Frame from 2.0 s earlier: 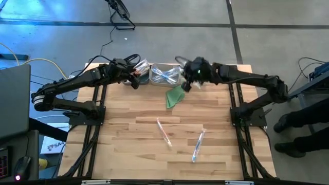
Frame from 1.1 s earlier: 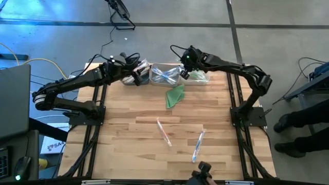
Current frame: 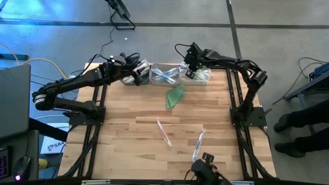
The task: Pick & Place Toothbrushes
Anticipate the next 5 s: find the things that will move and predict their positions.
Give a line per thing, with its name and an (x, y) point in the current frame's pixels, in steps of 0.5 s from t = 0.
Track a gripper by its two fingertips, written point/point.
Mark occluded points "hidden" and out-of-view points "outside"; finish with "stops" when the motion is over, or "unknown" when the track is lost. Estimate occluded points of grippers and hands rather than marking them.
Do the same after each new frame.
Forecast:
robot's right gripper: (190, 67)/(190, 67) (190, 70)/(191, 68) (190, 69)/(193, 64) (192, 66)/(196, 62) (191, 81)/(195, 79) (193, 104)/(198, 103) (198, 123)/(204, 124) (197, 143)/(203, 145) (193, 148)/(199, 150) (193, 150)/(199, 151) (193, 150)/(196, 150)

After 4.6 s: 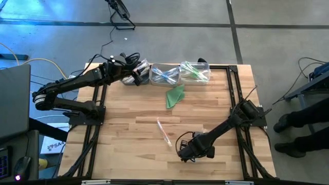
blue wrapped toothbrush: (198, 145) (198, 145) (197, 142) (193, 125) (188, 108) (183, 83) (179, 60) (179, 51) (177, 50) (173, 57) (169, 64)
robot's left gripper: (141, 62)/(145, 67) (141, 62)/(145, 67) (141, 62)/(145, 67) (137, 58)/(141, 63) (141, 59)/(145, 65) (141, 51)/(145, 56) (139, 50)/(144, 54) (142, 50)/(147, 54) (152, 45)/(154, 49) (157, 48)/(157, 52) (161, 49)/(161, 54)
robot's right gripper: (193, 150)/(199, 151) (194, 149)/(195, 150) (193, 148)/(194, 148) (190, 133)/(190, 133) (188, 112)/(188, 112) (187, 85)/(188, 85) (181, 68)/(181, 68) (179, 55)/(179, 55) (177, 54)/(177, 54) (174, 60)/(174, 60) (170, 65)/(170, 64)

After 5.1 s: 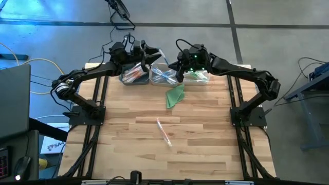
blue wrapped toothbrush: (169, 65) (168, 66) (166, 64) (166, 64) (165, 64) (164, 63) (163, 63) (162, 64) (163, 68) (164, 72) (164, 75)
robot's left gripper: (161, 50)/(161, 55) (161, 52)/(161, 56) (161, 52)/(161, 57) (163, 55)/(163, 59) (164, 54)/(164, 58) (164, 56)/(164, 56) (164, 57)/(164, 57) (161, 52)/(161, 53) (165, 61)/(165, 62) (170, 64)/(170, 64) (169, 66)/(170, 68)
robot's right gripper: (169, 66)/(170, 66) (168, 68)/(168, 68) (167, 67)/(167, 67) (166, 65)/(167, 65) (166, 66)/(166, 66) (166, 66)/(166, 66) (166, 66)/(167, 64) (177, 60)/(181, 54) (180, 57)/(185, 51) (182, 58)/(187, 52) (183, 58)/(188, 52)

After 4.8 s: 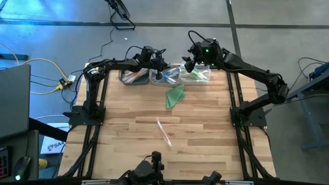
robot's left gripper: (170, 67)/(170, 67) (171, 62)/(171, 67) (171, 55)/(173, 61) (170, 55)/(171, 58) (171, 67)/(171, 69) (164, 78)/(164, 78) (150, 87)/(150, 87) (137, 98)/(137, 98) (131, 99)/(131, 99) stops
robot's right gripper: (182, 58)/(188, 52) (183, 59)/(188, 53) (183, 59)/(188, 53) (182, 61)/(186, 55) (178, 68)/(181, 63) (180, 86)/(183, 80) (176, 93)/(180, 87) (168, 110)/(172, 104) (165, 130)/(170, 124) (164, 134)/(167, 131) (163, 137)/(166, 134)

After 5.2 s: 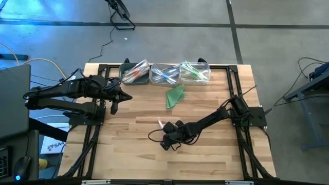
red wrapped toothbrush: (165, 132) (165, 131) (164, 128) (163, 114) (166, 98) (169, 90) (171, 80) (171, 76) (170, 77) (168, 77) (165, 77)
robot's left gripper: (132, 98)/(132, 98) (132, 98)/(132, 98) (132, 98)/(132, 98) (132, 98)/(132, 98) (139, 93)/(139, 93) (149, 80)/(149, 80) (154, 75)/(154, 75) (155, 71)/(155, 74) (161, 69)/(160, 74) stops
robot's right gripper: (164, 136)/(167, 133) (167, 131)/(168, 129) (165, 130)/(165, 130) (165, 117)/(165, 117) (170, 99)/(170, 99) (172, 93)/(172, 93) (176, 84)/(176, 84) (176, 80)/(176, 80) (176, 80)/(176, 80) (175, 82)/(175, 82) (170, 81)/(170, 81)

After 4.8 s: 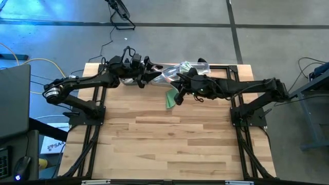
red wrapped toothbrush: (166, 78) (164, 77) (164, 77) (164, 77) (164, 77) (164, 76) (150, 65) (138, 65) (135, 71) (133, 74) (133, 75)
robot's left gripper: (163, 67)/(161, 73) (163, 68)/(162, 74) (163, 70)/(162, 72) (163, 71)/(163, 71) (163, 71)/(162, 71) (162, 70)/(162, 71) (148, 58)/(148, 59) (138, 56)/(139, 57) (136, 65)/(136, 65) (136, 68)/(136, 68) (135, 66)/(139, 67)
robot's right gripper: (172, 82)/(172, 82) (169, 80)/(169, 80) (169, 80)/(169, 80) (169, 80)/(169, 80) (168, 81)/(169, 80) (175, 84)/(180, 76) (190, 76)/(197, 68) (187, 71)/(195, 65) (187, 68)/(195, 63) (187, 68)/(195, 62) (185, 70)/(193, 64)

